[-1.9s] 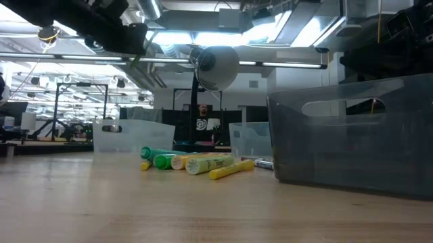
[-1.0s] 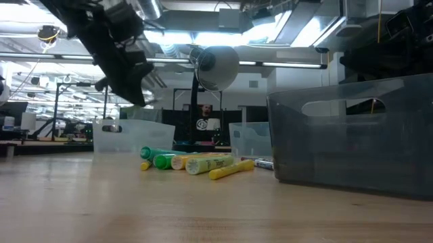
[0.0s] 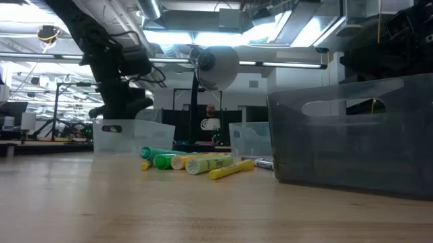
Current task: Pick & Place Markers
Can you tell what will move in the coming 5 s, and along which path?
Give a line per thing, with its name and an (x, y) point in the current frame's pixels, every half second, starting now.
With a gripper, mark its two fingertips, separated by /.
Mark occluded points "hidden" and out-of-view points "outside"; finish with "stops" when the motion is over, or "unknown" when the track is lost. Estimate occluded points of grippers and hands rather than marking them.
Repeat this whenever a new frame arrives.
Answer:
thin green-capped pen: (130, 138) (129, 142) (129, 151) stops
teal marker: (166, 155) (166, 155) (166, 155) (166, 155) (166, 155) (166, 155) (166, 155) (166, 155) (166, 155) (162, 156) (126, 157)
slim yellow highlighter: (150, 163) (150, 163) (150, 163) (150, 163) (150, 163) (150, 163) (150, 163) (150, 163) (150, 163) (129, 163) (58, 159)
slim yellow highlighter: (231, 169) (231, 169) (231, 169) (231, 169) (231, 169) (231, 169) (231, 169) (231, 169) (231, 169) (237, 170) (254, 171)
bright green marker: (175, 161) (175, 161) (175, 161) (175, 161) (175, 161) (175, 161) (175, 161) (175, 161) (175, 161) (182, 161) (201, 163)
orange marker: (191, 161) (191, 161) (191, 161) (191, 161) (191, 161) (191, 161) (191, 161) (191, 161) (191, 161) (198, 161) (216, 163)
orange marker: (205, 161) (205, 161) (205, 161) (205, 161) (205, 161) (205, 161) (205, 161) (205, 161) (205, 161) (211, 161) (229, 163)
pale yellow-green marker: (210, 164) (210, 164) (210, 164) (210, 164) (210, 164) (210, 164) (210, 164) (210, 164) (210, 164) (219, 165) (242, 167)
robot's left gripper: (130, 140)/(131, 140) (127, 144)/(129, 144) (127, 144)/(131, 144) (150, 117)/(153, 116) (181, 83)/(181, 80) (191, 44)/(188, 41) (181, 21)/(175, 16) (194, 89)/(191, 87) (184, 130)/(186, 130) (170, 141)/(172, 141) (164, 165)/(166, 166)

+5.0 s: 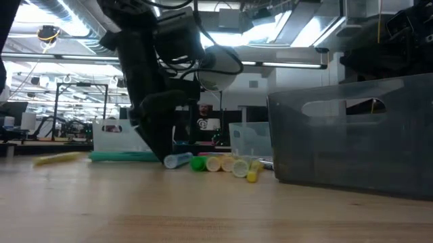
teal marker: (126, 157) (123, 156) (123, 156) (123, 156) (123, 156) (140, 143) (185, 91) (221, 39) (236, 19) (251, 0) (286, 19)
thick blue marker: (179, 160) (188, 161) (184, 160) (182, 160) (187, 161) stops
slim yellow highlighter: (58, 159) (45, 157) stops
robot's left gripper: (164, 165)/(166, 166) (162, 148)/(163, 148) (133, 142)/(132, 144) (124, 161)/(120, 166) (122, 168)/(121, 169) (132, 159)/(132, 160) (202, 89)/(203, 87) (223, 35)/(222, 31) outside outside (292, 20)/(293, 18)

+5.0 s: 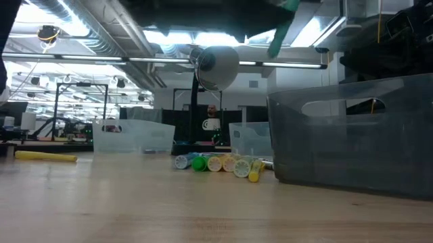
teal marker: (286, 19) (271, 50) (265, 63) (265, 76) (269, 89) (273, 103) (272, 128) (272, 153) stops
robot's left gripper: (292, 20)/(293, 18) (275, 50)/(276, 50) (267, 64)/(268, 66) (266, 71)/(266, 73) (276, 69)/(277, 71) (282, 99)/(283, 102) (277, 105)/(278, 111) (275, 90)/(277, 96) (253, 47)/(255, 49) (222, 79)/(226, 78) (194, 116)/(207, 114)

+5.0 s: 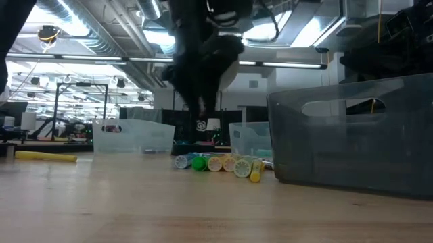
thick blue marker: (187, 161) (187, 161) (164, 159) (164, 159) (168, 146) (181, 109) (205, 67) (227, 32) (234, 25) (237, 24) (238, 29)
robot's left gripper: (194, 116)/(207, 114) (180, 148)/(192, 153) (168, 170)/(178, 175) (176, 172)/(178, 173) (184, 148)/(186, 150) (197, 106)/(199, 107) (227, 42)/(229, 40) (243, 16)/(244, 13) (245, 13)/(244, 9) (248, 7)/(248, 4) (247, 19)/(248, 16)

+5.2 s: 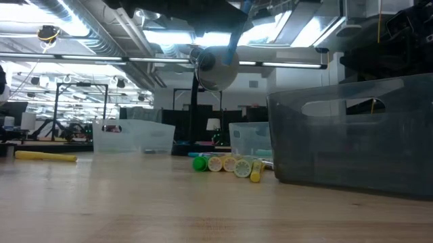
thick blue marker: (238, 32) (238, 32) (240, 34) (264, 37) (277, 47) (275, 66) (273, 83) (276, 87) (279, 91) (280, 94) (278, 97)
robot's left gripper: (246, 21)/(247, 19) (245, 22)/(246, 20) (246, 22)/(248, 20) (278, 21)/(281, 20) (289, 44)/(291, 46) (284, 60)/(286, 63) (284, 74)/(285, 76) (287, 79)/(288, 81) (291, 84)/(292, 86) stops

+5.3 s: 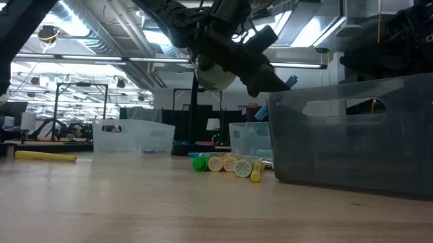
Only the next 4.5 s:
thick blue marker: (276, 98) (273, 100) (265, 128) (261, 150) stops
robot's left gripper: (288, 89)/(289, 91) (278, 92)/(280, 95) (273, 93)/(276, 98) (262, 74)/(266, 83) (245, 49)/(248, 48) (229, 107)/(224, 113) (220, 134)/(212, 142) (213, 148)/(206, 154) (213, 154)/(207, 158) (208, 160)/(202, 164)

